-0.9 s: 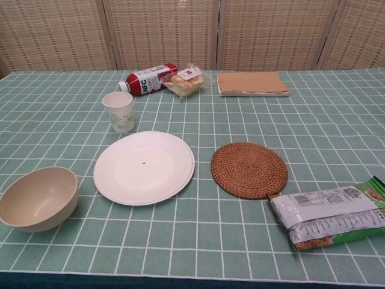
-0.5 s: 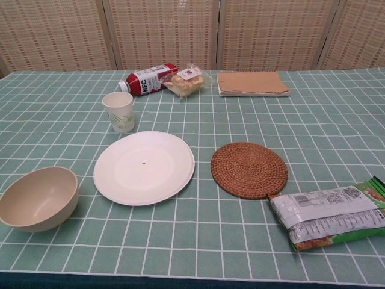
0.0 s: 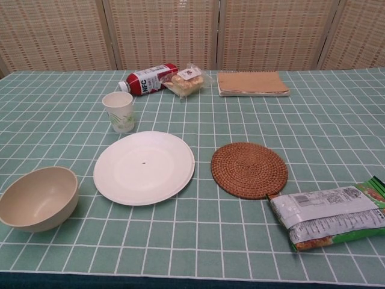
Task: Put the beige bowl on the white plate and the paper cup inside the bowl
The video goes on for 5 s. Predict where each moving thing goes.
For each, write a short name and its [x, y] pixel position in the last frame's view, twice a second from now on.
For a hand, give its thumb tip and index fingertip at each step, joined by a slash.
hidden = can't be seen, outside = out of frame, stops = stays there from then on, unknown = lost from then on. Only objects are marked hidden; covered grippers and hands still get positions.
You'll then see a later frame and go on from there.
beige bowl: [39, 199] [39, 199] [39, 199] [39, 199] [39, 199] [44, 192] [59, 180] [100, 153] [132, 141] [143, 148] [142, 153]
five-fingered robot hand: outside [0, 157]/[2, 112] [0, 204]/[28, 156] [0, 225]/[30, 183] [0, 233]/[34, 205] [14, 220]/[33, 208] [24, 199]/[36, 190] [67, 155]/[76, 149] [99, 137]/[107, 132] [112, 146]/[126, 139] [100, 150]/[127, 128]

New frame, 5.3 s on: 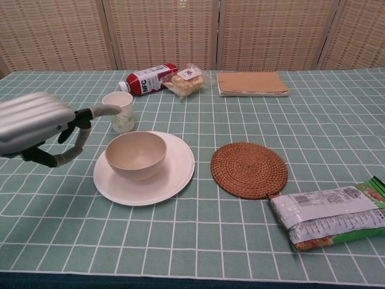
white paper cup: [120, 112] [120, 112] [120, 112] [120, 112] [120, 112] [116, 112] [106, 103] [114, 107] [128, 128] [134, 144] [135, 149]
five-fingered robot hand: [80, 149]/[119, 110] [60, 114]/[91, 70] [86, 108]/[112, 69] [108, 113]/[132, 79] [117, 119]/[135, 95] [115, 119]/[131, 103] [102, 111]/[123, 94] [108, 118]/[134, 98] [121, 140]/[149, 120] [122, 152]/[162, 118] [89, 126]/[127, 83]

